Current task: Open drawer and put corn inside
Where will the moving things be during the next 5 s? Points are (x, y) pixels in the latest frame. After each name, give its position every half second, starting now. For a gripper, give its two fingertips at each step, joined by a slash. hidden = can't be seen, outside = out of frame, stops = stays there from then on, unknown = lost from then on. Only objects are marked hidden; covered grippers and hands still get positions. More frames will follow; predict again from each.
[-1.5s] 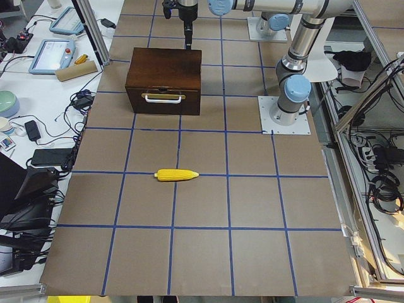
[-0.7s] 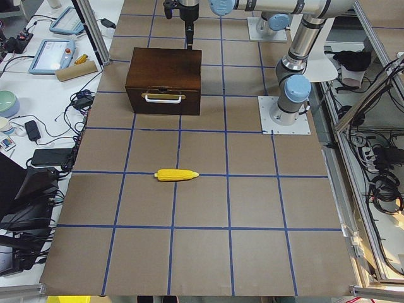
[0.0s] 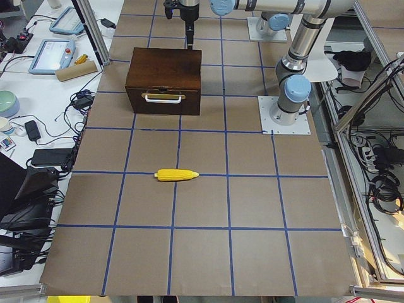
black robot gripper: (190, 51)/(190, 46) (188, 72)/(188, 66) (186, 93)/(186, 87) (184, 114)/(184, 107) (175, 122)/(175, 116) (166, 129)/(166, 123) (164, 127)/(164, 120) (163, 124)/(163, 117) (162, 123)/(162, 115) (162, 125)/(163, 116) (162, 127)/(163, 119)

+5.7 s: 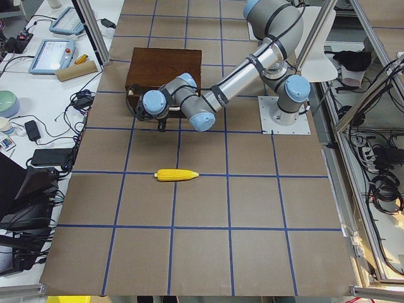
wooden drawer with white handle: (163, 100) (163, 102) (162, 104) (162, 106) (162, 108) stops
black robot gripper: (162, 131)/(162, 123) (163, 135)/(163, 127) (164, 140)/(164, 131) (165, 144)/(165, 135) (166, 147)/(167, 139) (167, 152)/(167, 143) (165, 157)/(166, 149) (165, 165)/(165, 156) (166, 178)/(167, 168) (168, 186)/(169, 175) (169, 187)/(170, 175)

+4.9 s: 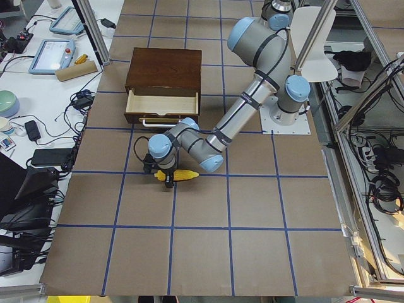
yellow corn cob: (175, 175) (175, 174) (175, 173) (175, 167) (174, 160) (174, 152) (172, 130) (170, 108) (169, 92) (170, 100) (170, 107)
black robot gripper: (169, 187)/(170, 175) (169, 186)/(170, 175) (169, 185)/(170, 174) (169, 180)/(169, 169) (168, 173)/(169, 162) (168, 165)/(168, 155) (167, 143)/(167, 134) (166, 120)/(166, 112) (165, 101)/(165, 93) (167, 95)/(167, 87) (172, 83)/(172, 76)

